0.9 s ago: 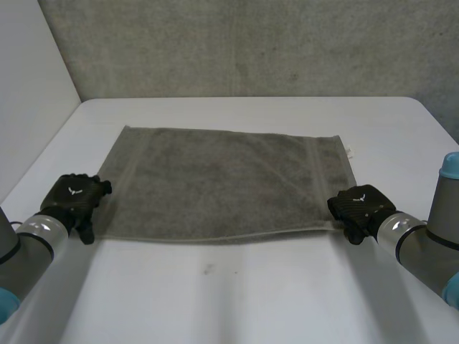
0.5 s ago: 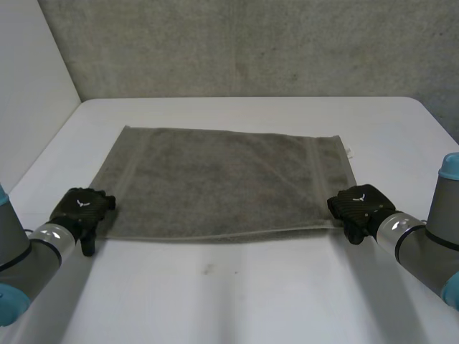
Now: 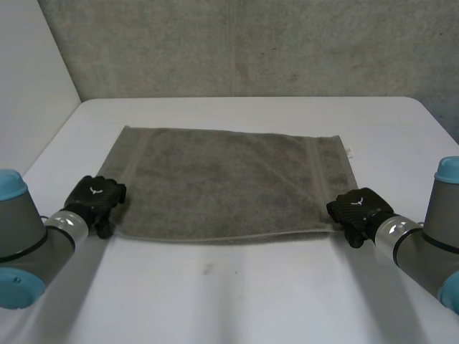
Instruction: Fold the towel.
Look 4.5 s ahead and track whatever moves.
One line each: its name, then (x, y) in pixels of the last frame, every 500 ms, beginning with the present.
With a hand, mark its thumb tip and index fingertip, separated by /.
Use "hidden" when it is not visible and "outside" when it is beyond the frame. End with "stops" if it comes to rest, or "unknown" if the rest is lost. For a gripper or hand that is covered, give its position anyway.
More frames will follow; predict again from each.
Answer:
gray towel: (226, 185) (227, 179) (245, 221) (245, 202) (247, 191) (245, 191) (280, 196) (305, 200) (286, 201) (267, 203)
left black-gloved robot hand: (105, 235)/(121, 200) (100, 221)/(113, 201) (92, 264)/(111, 239) (131, 187)/(144, 168) (145, 174)/(159, 142) (128, 182)/(143, 126) (126, 190)/(138, 128) (126, 196)/(135, 130) (129, 199)/(138, 133) (132, 202)/(142, 136)
right black-gloved robot hand: (355, 244)/(335, 219) (361, 232)/(341, 208) (415, 268)/(383, 242) (359, 189)/(342, 171) (355, 175)/(338, 140) (382, 145)/(366, 91) (424, 173)/(413, 133) (449, 198)/(441, 169) (404, 208)/(391, 179) (360, 218)/(342, 189)

